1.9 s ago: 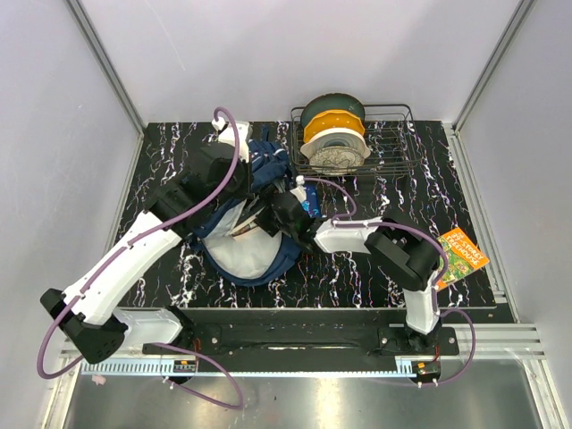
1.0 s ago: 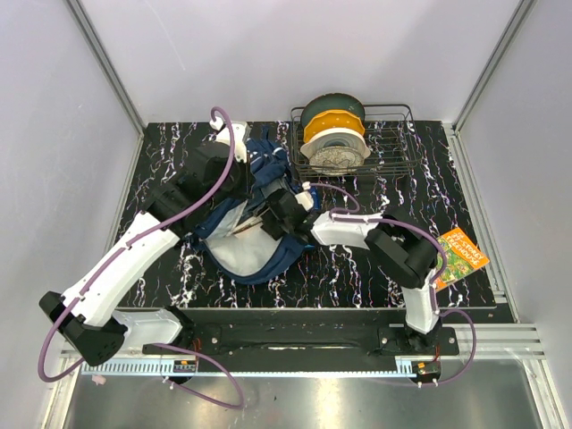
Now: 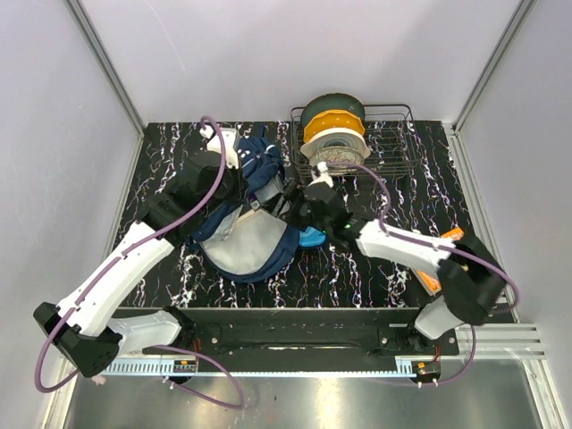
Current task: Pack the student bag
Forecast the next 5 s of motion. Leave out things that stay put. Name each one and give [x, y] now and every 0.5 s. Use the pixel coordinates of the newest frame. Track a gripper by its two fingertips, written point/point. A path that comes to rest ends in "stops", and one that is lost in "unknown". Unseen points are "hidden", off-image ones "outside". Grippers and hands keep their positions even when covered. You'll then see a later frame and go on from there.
orange Treehouse paperback book: [448, 261] [443, 261] [440, 259] [439, 255] [436, 243] [424, 225] [399, 230] [389, 229] [378, 219] [366, 212] [358, 208]
left gripper: [245, 195]/[245, 190] [261, 199]/[264, 185] [272, 204]/[279, 184] [276, 209]/[289, 190] [278, 212]/[297, 194] [279, 213]/[297, 197] [279, 216]/[296, 201] [284, 212]/[300, 195] [308, 204]/[320, 194] [335, 197]/[344, 192] [344, 191]/[352, 186]
right gripper: [270, 213]/[274, 196] [372, 228]/[366, 207] [437, 241]/[427, 220] [442, 249]/[436, 236] [444, 253]/[441, 246] [438, 245]/[434, 239] [415, 246]/[411, 241] [407, 239]/[403, 233] [398, 228]/[394, 223] [388, 220]/[384, 216] [376, 216]/[371, 212]

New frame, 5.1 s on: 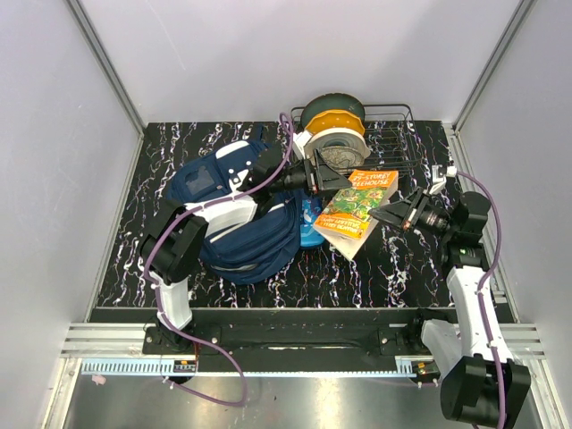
orange Treehouse paperback book: [357, 207] [343, 210] [340, 210] [320, 201] [274, 192] [253, 191] [247, 192] [239, 191] [236, 198] stops
left gripper: [345, 189]/[353, 185] [347, 198]/[354, 195] [339, 195]/[345, 192] [318, 187]/[324, 183] [267, 179]/[273, 174] [244, 178]/[249, 172] [237, 179]/[241, 173] [230, 180]/[234, 173] [235, 195]/[242, 173] [233, 192]/[243, 172] [228, 186]/[235, 173]
right gripper: [373, 215]/[368, 212] [366, 220]/[362, 215] [366, 222]/[361, 217] [369, 222]/[360, 212] [351, 217]/[342, 206] [299, 225]/[292, 211] [271, 225]/[264, 210] [265, 214]/[256, 206] [261, 214]/[256, 210] [260, 214]/[255, 211] [265, 219]/[258, 212]

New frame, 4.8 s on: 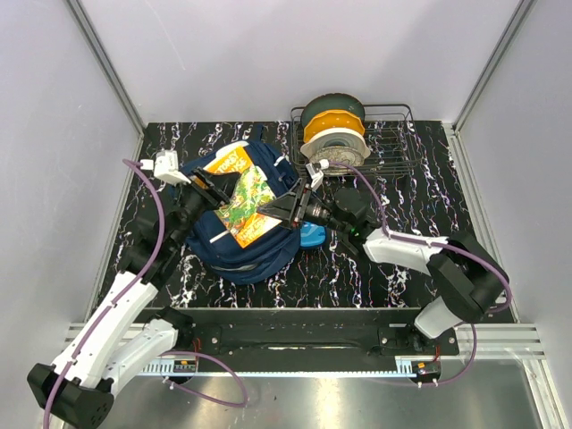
orange Treehouse paperback book: [242, 197] [232, 199] [230, 198] [228, 196] [228, 195] [229, 196] [233, 196] [288, 194] [360, 194] [384, 196] [385, 198]
left gripper: [232, 191]/[241, 173] [224, 181]/[228, 173] [222, 177]/[226, 170] [220, 174]/[224, 167] [218, 172]/[223, 164] [219, 174]/[223, 167] [221, 185]/[229, 170] [233, 206]/[246, 186] [261, 238]/[276, 222] [278, 256]/[290, 245] [278, 254]/[286, 247]
right gripper: [262, 214]/[256, 210] [270, 225]/[259, 214] [265, 226]/[254, 215] [260, 228]/[249, 216] [256, 228]/[245, 217] [253, 226]/[245, 220] [255, 224]/[249, 220] [301, 221]/[295, 216] [358, 222]/[353, 215] [378, 225]/[373, 219] [378, 226]/[374, 220]

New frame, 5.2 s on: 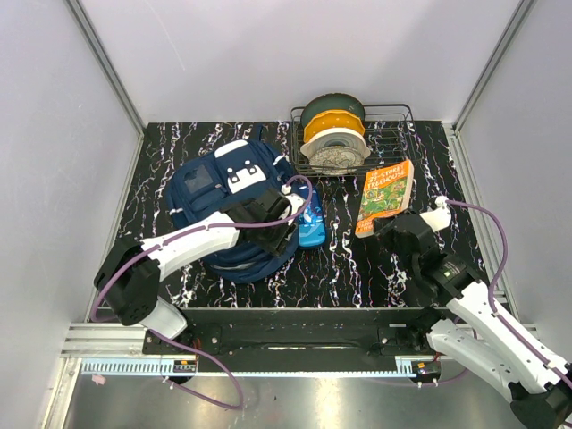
orange Treehouse paperback book: [385, 198] [383, 198] [380, 197] [382, 197] [381, 197] [379, 198] [353, 199] [311, 204] [288, 221] [269, 223] [268, 213]
left gripper: [279, 254]/[285, 248] [274, 250]/[279, 248] [274, 250]/[279, 247] [274, 251]/[281, 245] [276, 253]/[286, 242] [275, 252]/[282, 246] [265, 236]/[269, 232] [251, 211]/[255, 207] [250, 205]/[253, 202] [257, 207]/[261, 204] [256, 208]/[259, 204]
right gripper: [378, 226]/[374, 220] [376, 227]/[371, 220] [374, 225]/[369, 219] [374, 224]/[371, 218] [374, 225]/[370, 219] [373, 225]/[369, 219] [354, 226]/[349, 221] [322, 230]/[316, 225] [303, 242]/[298, 238] [282, 239]/[277, 235] [278, 229]/[272, 226]

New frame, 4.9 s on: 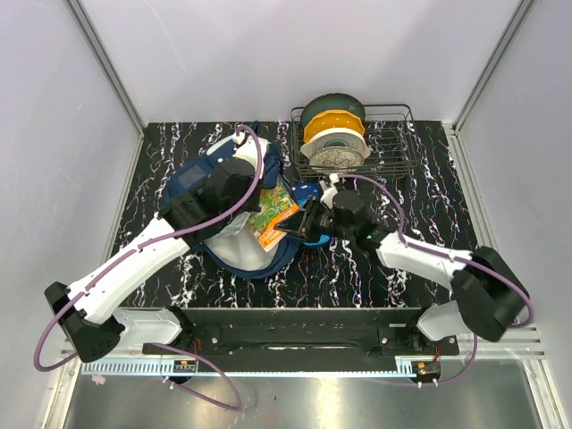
navy blue backpack: [235, 206] [241, 211] [246, 213] [247, 214] [248, 214] [248, 214] [249, 214] [250, 215] [250, 214] [252, 211] [253, 208]
orange Treehouse paperback book: [269, 213] [271, 215] [277, 220] [260, 209] [248, 196] [248, 196] hidden hidden hidden hidden hidden
left gripper: [256, 208]/[259, 205] [256, 206]/[259, 202] [256, 205]/[259, 201] [256, 205]/[260, 201] [256, 205]/[260, 201] [254, 209]/[258, 206] [259, 211]/[266, 201] [266, 217]/[276, 195] [252, 238]/[257, 211] [230, 237]/[234, 216] [231, 246]/[236, 229]
right gripper: [279, 230]/[273, 226] [281, 232]/[276, 229] [291, 239]/[285, 236] [270, 226]/[264, 222] [260, 214]/[257, 209] [270, 218]/[266, 202] [291, 228]/[289, 212] [319, 242]/[309, 229] [306, 249]/[297, 243] [306, 242]/[302, 238] [315, 220]/[312, 216]

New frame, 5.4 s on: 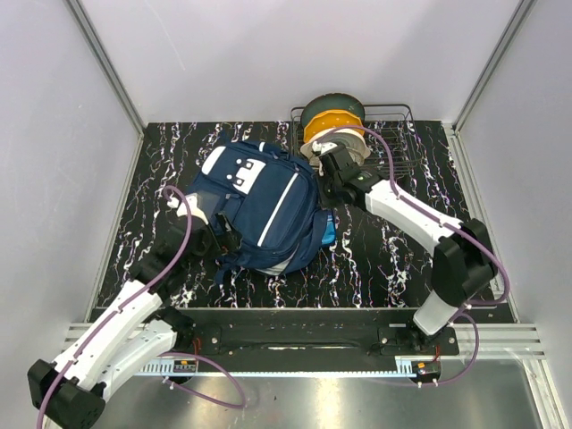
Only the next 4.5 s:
left gripper: [232, 253]/[238, 240] [229, 264]/[236, 254] [227, 264]/[233, 256] [226, 261]/[231, 256] [223, 259]/[227, 255] stops
right gripper: [322, 204]/[319, 198] [318, 202]/[315, 187] [309, 248]/[300, 236] [278, 283]/[272, 270] [240, 279]/[239, 268] [225, 275]/[226, 266] [218, 273]/[219, 265] [214, 270]/[215, 263] [222, 268]/[224, 263] [255, 272]/[256, 266]

